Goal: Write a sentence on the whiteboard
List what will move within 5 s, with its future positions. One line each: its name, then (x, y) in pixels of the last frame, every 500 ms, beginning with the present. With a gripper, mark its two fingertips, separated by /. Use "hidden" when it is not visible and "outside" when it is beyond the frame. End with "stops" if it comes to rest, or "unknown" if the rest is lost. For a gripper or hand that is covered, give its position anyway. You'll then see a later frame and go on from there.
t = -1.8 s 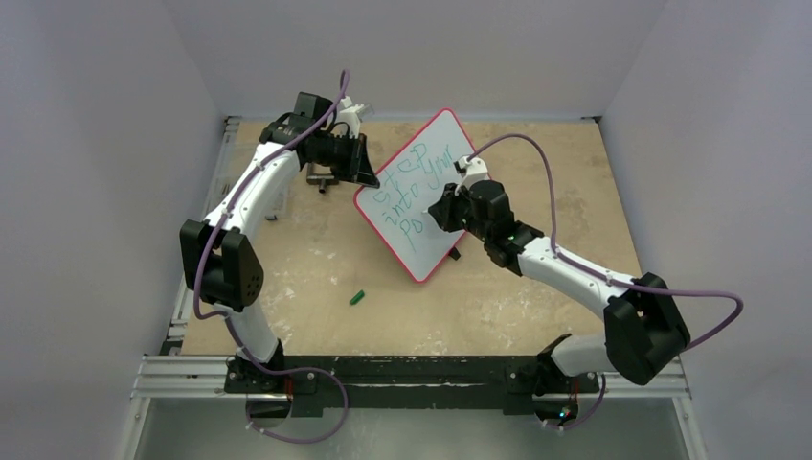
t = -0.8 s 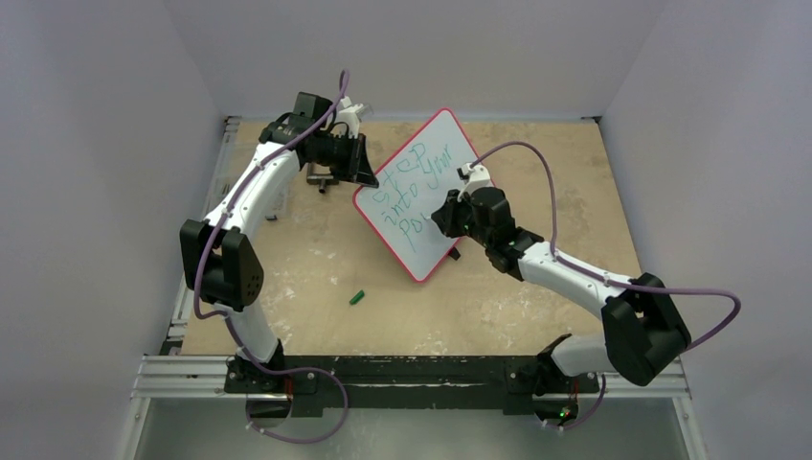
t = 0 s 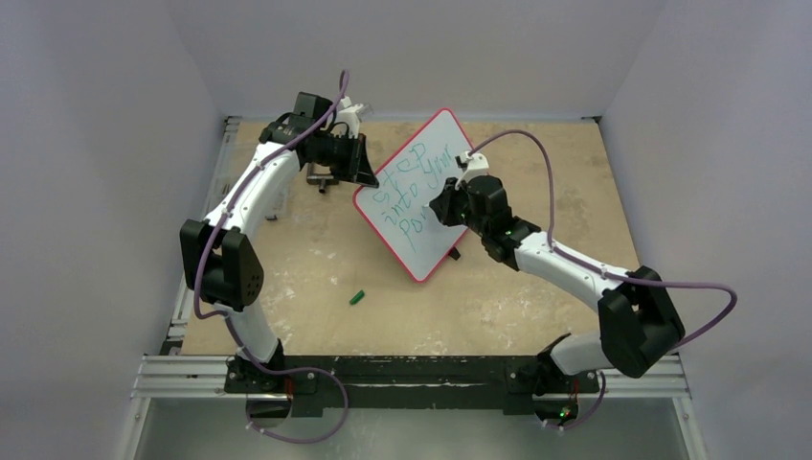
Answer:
white marker pen: (439, 205) (444, 213) (445, 202) (448, 199) (451, 206) (451, 204) (451, 197) (451, 200) (454, 205) (458, 198) (457, 191)
robot's right gripper: (433, 203)/(435, 203) (438, 212)/(441, 212) (434, 192)/(437, 191) (446, 193)/(449, 193) (446, 203)/(449, 202) (445, 203)/(448, 203) (445, 193)/(447, 193) (445, 201)/(448, 200) (449, 205)/(452, 205) (451, 200)/(454, 200) (452, 184)/(454, 184)

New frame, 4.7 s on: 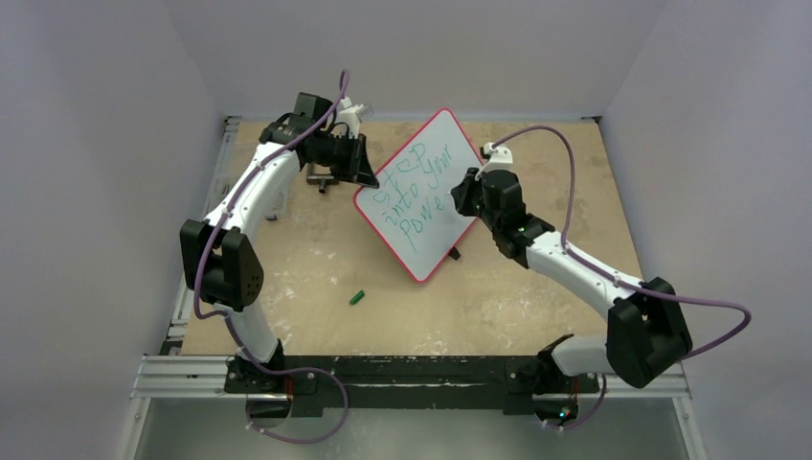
white marker pen: (461, 193) (454, 189) (455, 191) (458, 196) (457, 196) (456, 193) (455, 188) (462, 179) (476, 166) stops
robot's right gripper: (455, 190)/(458, 190) (450, 185)/(452, 185) (450, 189)/(453, 189) (454, 198)/(457, 198) (454, 198)/(457, 198) (451, 193)/(453, 193) (450, 185)/(453, 186) (453, 182)/(456, 182) (471, 159)/(475, 159) stops

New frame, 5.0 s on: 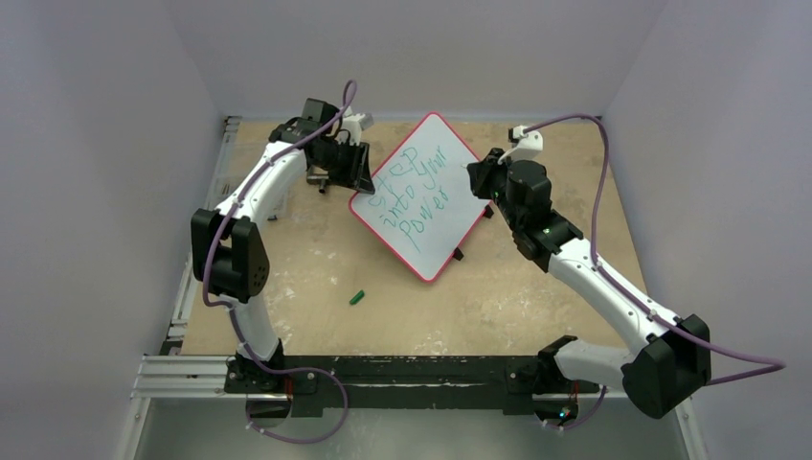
white marker pen: (477, 170) (476, 171) (475, 171) (467, 175) (462, 177) stops
robot's left gripper: (366, 189)/(374, 190) (361, 191)/(377, 194) (343, 173)/(373, 183) (317, 203)/(351, 215) (325, 244)/(354, 258) (347, 266)/(365, 277) (353, 287)/(371, 295) (360, 294)/(365, 295) (359, 294)/(367, 296) (369, 293)/(371, 293) (368, 284)/(370, 284)
robot's right gripper: (472, 165)/(475, 165) (472, 165)/(475, 165) (469, 166)/(472, 166) (459, 168)/(461, 168) (449, 173)/(452, 172) stops

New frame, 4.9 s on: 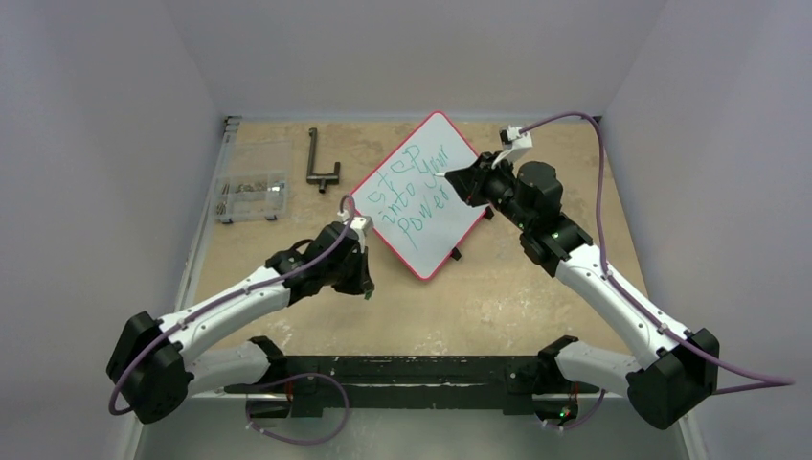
white marker pen: (461, 177) (446, 174) (422, 184) (388, 205) (380, 205) (382, 202) (381, 203) (380, 203) stops
green marker cap: (368, 294) (349, 240) (343, 202) (347, 193) stops
robot's left gripper: (369, 285)/(371, 286) (345, 231)/(347, 230) (329, 187)/(330, 185) (340, 190)/(340, 188) stops
robot's right gripper: (449, 173)/(451, 172) (436, 167)/(438, 166) (404, 185)/(406, 183) (376, 203)/(378, 200) (371, 203)/(373, 199) (373, 199)/(375, 196) (371, 201)/(373, 198) (371, 201)/(374, 198) (370, 201)/(372, 198) (368, 200)/(370, 197) (360, 196)/(363, 193)

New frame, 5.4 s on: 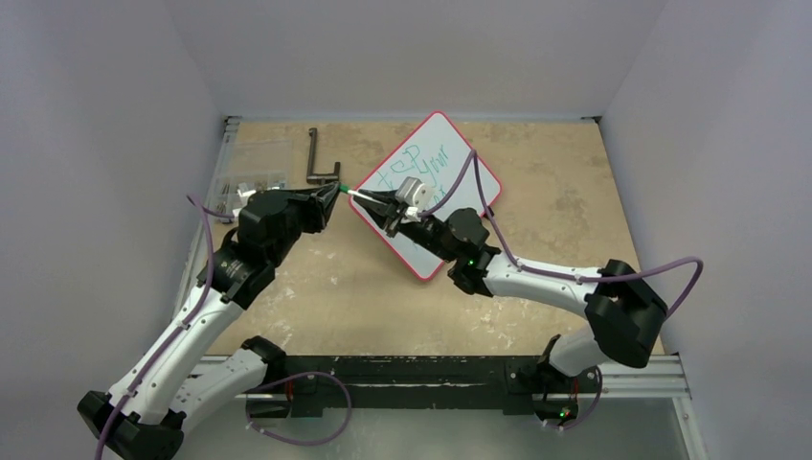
white marker pen: (372, 200) (365, 192) (355, 177) (347, 161) (343, 158) (338, 172) (346, 187) (342, 202) (333, 235) (333, 274) (335, 290)
green marker cap: (343, 188) (337, 180) (328, 166) (321, 151) (316, 150) (321, 158) (329, 170) (322, 182) (314, 216) (319, 257) (325, 273)
robot's left gripper: (337, 188)/(337, 185) (333, 181)/(333, 179) (326, 168)/(326, 166) (319, 151)/(319, 149) (314, 151)/(313, 149) (320, 160)/(319, 158) (327, 172)/(326, 171) (322, 177)/(322, 175) (301, 213)/(302, 211) (312, 256)/(314, 254) (318, 267)/(320, 266)
robot's right gripper: (355, 194)/(357, 191) (346, 186)/(348, 183) (336, 174)/(338, 171) (328, 156)/(330, 154) (325, 155)/(327, 153) (309, 193)/(332, 163) (331, 210)/(357, 179) (355, 224)/(381, 190) (391, 229)/(423, 200) (400, 224)/(436, 201) (400, 226)/(436, 203)

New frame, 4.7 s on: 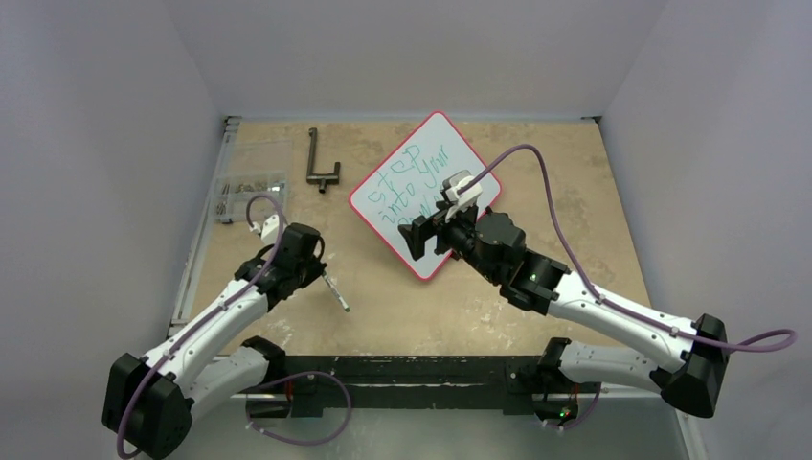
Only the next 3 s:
robot's left gripper: (316, 267)/(317, 265) (319, 268)/(321, 267) (312, 275)/(327, 265) (293, 247)/(323, 232) (279, 214)/(320, 210) (280, 211)/(323, 214) (281, 213)/(324, 218)
robot's right gripper: (400, 225)/(436, 202) (400, 225)/(436, 203) (401, 225)/(437, 203) (408, 220)/(445, 198) (428, 221)/(465, 203) (445, 261)/(478, 249) (446, 263)/(478, 254)

